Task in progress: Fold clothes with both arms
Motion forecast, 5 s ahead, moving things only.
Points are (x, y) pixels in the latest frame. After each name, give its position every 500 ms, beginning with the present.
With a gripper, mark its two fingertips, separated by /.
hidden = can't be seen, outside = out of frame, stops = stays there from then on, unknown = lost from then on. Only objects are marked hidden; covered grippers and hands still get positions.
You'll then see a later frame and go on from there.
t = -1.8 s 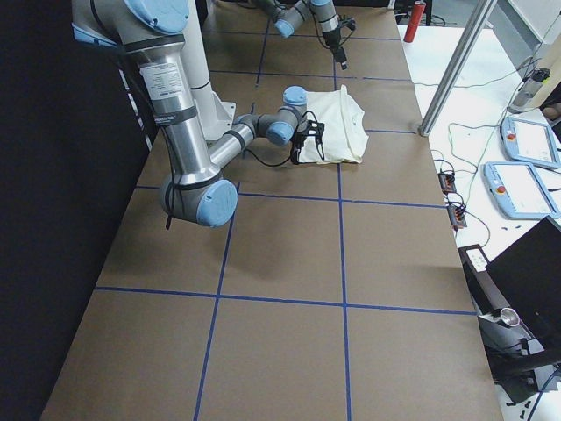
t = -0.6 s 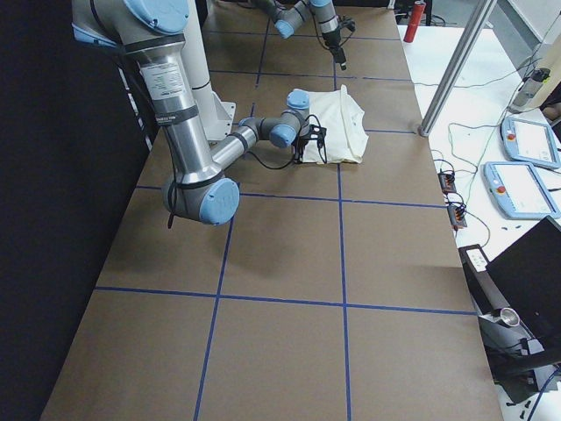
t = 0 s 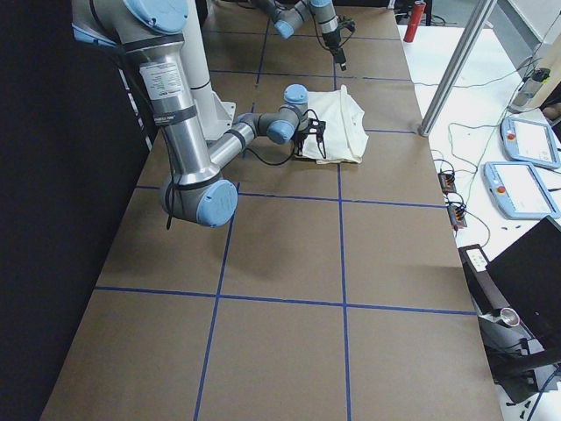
cream white shirt: (331, 126) (310, 140) (291, 149) (282, 152) stops
robot's left gripper: (338, 64)/(344, 71) (337, 64)/(343, 71) (332, 68)/(338, 74) (317, 77)/(322, 84) (287, 92)/(295, 99) (281, 96)/(290, 103) (277, 100)/(285, 108) (276, 102)/(284, 109) (277, 104)/(283, 109) (280, 107)/(281, 108) (282, 106)/(282, 106)
robot's right gripper: (299, 156)/(299, 156) (271, 163)/(271, 163) (232, 165)/(232, 165) (242, 145)/(239, 156) (278, 117)/(272, 137) (287, 108)/(282, 128) stops

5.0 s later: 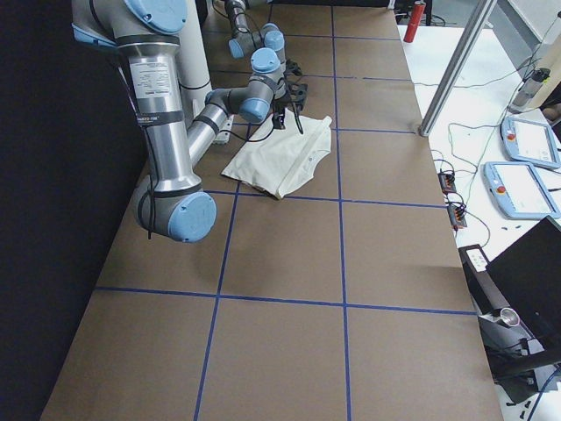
cream white shirt: (282, 152) (290, 145) (300, 139) (314, 135) (320, 133) (324, 132) stops
robot's left gripper: (281, 107)/(281, 107) (300, 100)/(300, 100) (335, 100)/(335, 100) (362, 107)/(362, 107) (370, 109)/(371, 109) (372, 105)/(372, 105) (360, 98)/(368, 104) (336, 76)/(343, 83) (316, 54)/(322, 60) (311, 49)/(316, 55) (309, 51)/(314, 57)
robot's right gripper: (289, 107)/(283, 128) (289, 109)/(283, 129) (289, 109)/(283, 129) (290, 109)/(284, 130) (290, 109)/(284, 130) (290, 110)/(284, 130) (291, 119)/(285, 138) (289, 123)/(285, 140) (288, 131)/(286, 145) (284, 138)/(283, 151) (284, 139)/(283, 151)

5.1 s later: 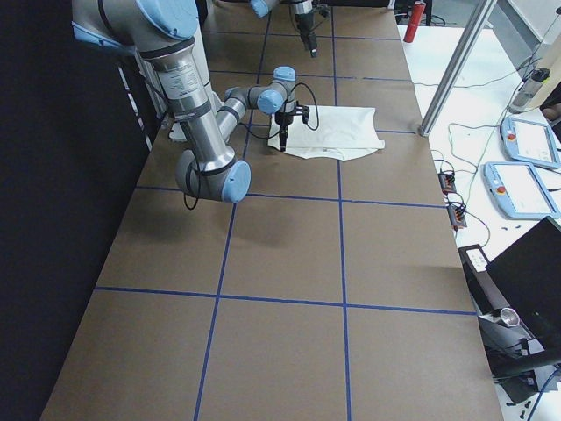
robot's left gripper: (308, 51)/(314, 58) (306, 54)/(312, 61) (306, 55)/(311, 61) (306, 55)/(311, 61) (305, 55)/(310, 62) (302, 58)/(307, 65) (299, 61)/(305, 67) (298, 61)/(304, 68) (287, 76)/(294, 81) (277, 95)/(286, 100) (278, 102)/(287, 108)
robot's right gripper: (284, 139)/(283, 151) (283, 139)/(282, 151) (278, 139)/(278, 151) (277, 143)/(277, 155) (281, 144)/(280, 155) (284, 147)/(283, 158) (291, 153)/(290, 165) (296, 143)/(296, 156) (298, 123)/(299, 138) (297, 113)/(297, 129) (297, 111)/(297, 127)

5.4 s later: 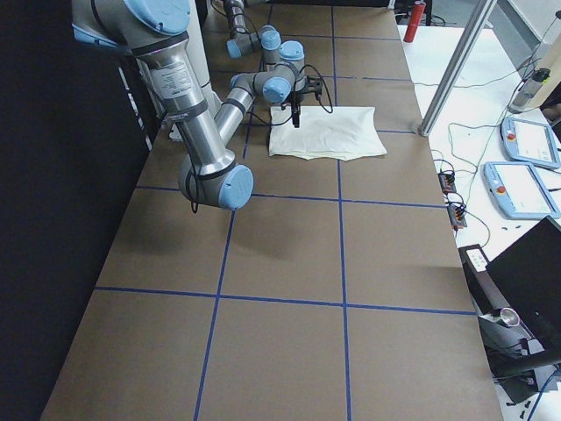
robot's left gripper: (275, 104)/(283, 110) (273, 106)/(280, 112) (274, 108)/(278, 112) (272, 110)/(275, 112) (271, 110)/(271, 110) (270, 105)/(270, 105) stops
robot's right gripper: (297, 110)/(297, 127) (297, 110)/(297, 127) (297, 110)/(297, 127) (297, 111)/(297, 127) (297, 111)/(296, 128) (288, 115)/(281, 130) (280, 127)/(270, 141) (277, 137)/(266, 150) (277, 141)/(266, 154) stops

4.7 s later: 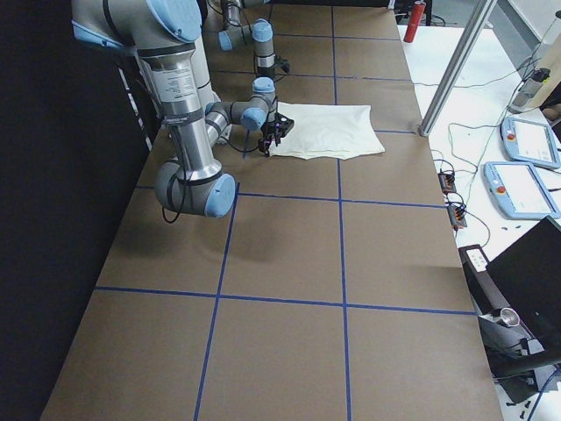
cream white shirt: (324, 132) (325, 131) (326, 131) (318, 129) (308, 126) (303, 125) (310, 125) (316, 126) stops
robot's left gripper: (269, 105)/(270, 105) (270, 105)/(270, 105) (270, 105)/(270, 105) (270, 104)/(270, 105) (260, 92)/(260, 93) (247, 87)/(247, 87) (277, 82)/(277, 82) (320, 88)/(320, 89) (344, 85)/(348, 90) (341, 85)/(346, 89) (317, 103)/(323, 105)
robot's right gripper: (278, 143)/(268, 156) (276, 147)/(270, 154) (275, 148)/(274, 149) (276, 144)/(275, 144) (265, 129)/(265, 130) (255, 122)/(254, 122) (291, 118)/(291, 119) (328, 124)/(327, 125) (346, 130)/(341, 141) (364, 127)/(357, 144) (379, 134)/(375, 152)

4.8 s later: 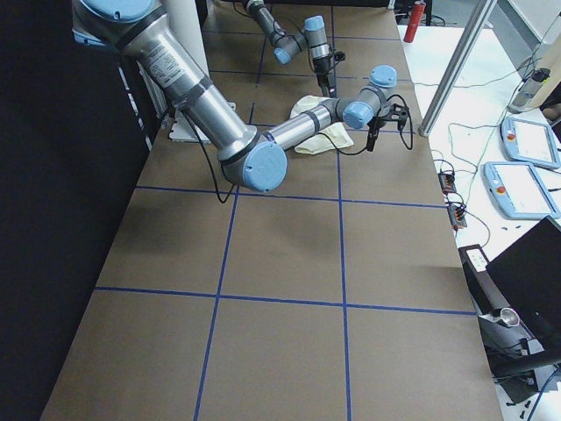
cream white shirt: (319, 126) (315, 125) (311, 123) (308, 123) (305, 122) (304, 122) (304, 122) (304, 122) (306, 120) (307, 117) (309, 116)
robot's left gripper: (325, 97)/(331, 99) (301, 108)/(306, 110) (276, 110)/(279, 112) (270, 95)/(274, 95) (295, 72)/(299, 73) (308, 83)/(313, 85) (306, 94)/(311, 97) (305, 98)/(308, 100) (305, 100)/(305, 100) (311, 94)/(312, 94) (316, 89)/(316, 89)
robot's right gripper: (374, 133)/(370, 150) (382, 134)/(378, 152) (384, 133)/(380, 152) (384, 133)/(380, 152) (382, 137)/(379, 156) stops

